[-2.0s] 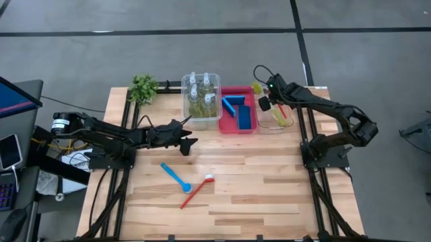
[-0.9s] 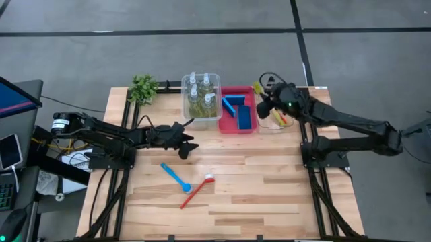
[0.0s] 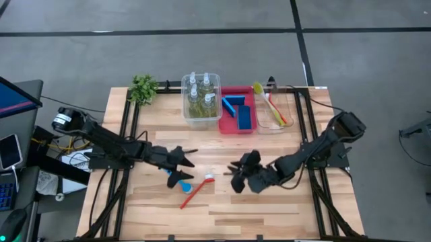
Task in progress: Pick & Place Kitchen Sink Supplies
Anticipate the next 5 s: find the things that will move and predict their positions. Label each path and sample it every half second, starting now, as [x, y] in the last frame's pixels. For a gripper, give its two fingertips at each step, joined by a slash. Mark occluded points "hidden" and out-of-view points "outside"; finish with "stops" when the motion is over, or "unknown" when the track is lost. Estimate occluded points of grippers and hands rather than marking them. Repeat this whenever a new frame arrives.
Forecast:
red dish brush: [199, 190] [199, 190] [199, 190] [199, 190] [199, 190] [199, 190] [199, 190] [199, 190] [208, 165] [214, 163] [215, 165]
left gripper: [194, 177]/[195, 166] [196, 178]/[195, 167] [203, 185]/[200, 174] [199, 190]/[194, 181] [200, 189]/[195, 180] [203, 190]/[196, 184] [205, 189]/[200, 185] [206, 188]/[204, 185] [213, 163]/[213, 160] [220, 161]/[220, 158] [221, 162]/[220, 159]
right gripper: [227, 168]/[230, 162] [235, 181]/[238, 176] [242, 184]/[245, 179] [242, 184]/[245, 179] [242, 184]/[245, 179] [242, 184]/[245, 179] [241, 184]/[243, 179] [239, 184]/[242, 179] [225, 193]/[226, 188] [213, 176]/[215, 169] [212, 173]/[214, 168]

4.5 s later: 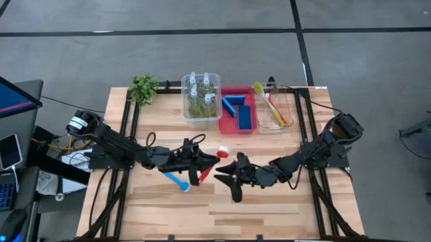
red dish brush: [214, 163] [215, 165] [216, 166] [217, 167] [229, 154] [253, 127] [269, 104] [267, 112] stops
left gripper: [220, 161]/[220, 158] [221, 162]/[220, 159] [221, 163]/[221, 160] [220, 163]/[220, 158] [205, 161]/[206, 152] [189, 162]/[189, 153] [183, 167]/[183, 159] [177, 171]/[178, 164] [172, 180]/[174, 173] [176, 177]/[178, 171] [181, 174]/[182, 170]
right gripper: [213, 176]/[215, 169] [212, 173]/[214, 168] [211, 171]/[213, 167] [210, 169]/[211, 166] [222, 158]/[224, 155] [247, 132]/[250, 128] [267, 108]/[269, 105] [263, 108]/[270, 104] [259, 116]/[263, 110] [244, 135]/[247, 129] [228, 155]/[231, 149]

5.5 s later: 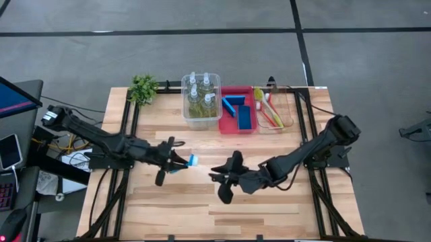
blue dish brush: [185, 165] [190, 164] [193, 163] [194, 161] [195, 159] [198, 155] [213, 142] [245, 117] [265, 104] [267, 106] [266, 110]
left gripper: [189, 167]/[189, 163] [192, 167]/[192, 163] [195, 166]/[194, 162] [197, 164]/[196, 160] [197, 163]/[197, 159] [194, 164]/[195, 155] [186, 152]/[187, 142] [181, 148]/[181, 138] [179, 146]/[179, 136] stops
right gripper: [207, 175]/[210, 169] [199, 173]/[202, 165] [194, 167]/[197, 155] [193, 163]/[196, 151] [194, 161]/[195, 157] [196, 157]/[198, 154] [210, 143]/[212, 140] [243, 118]/[246, 115] [263, 104]/[266, 102] stops

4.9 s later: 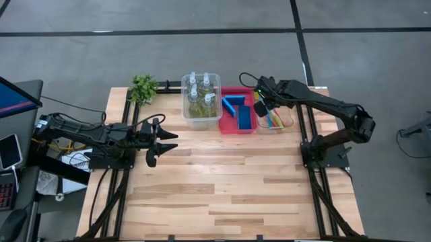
left gripper: [178, 145]/[179, 136] [178, 145]/[179, 136] [171, 140]/[172, 131] [164, 134]/[164, 126] [157, 129]/[157, 121] [164, 140]/[164, 132] [170, 149]/[171, 142] stops
right gripper: [263, 106]/[267, 104] [261, 106]/[269, 100] [259, 119]/[266, 111] [258, 133]/[262, 123] [257, 146]/[259, 134] [268, 145]/[269, 135] [275, 146]/[275, 137] stops

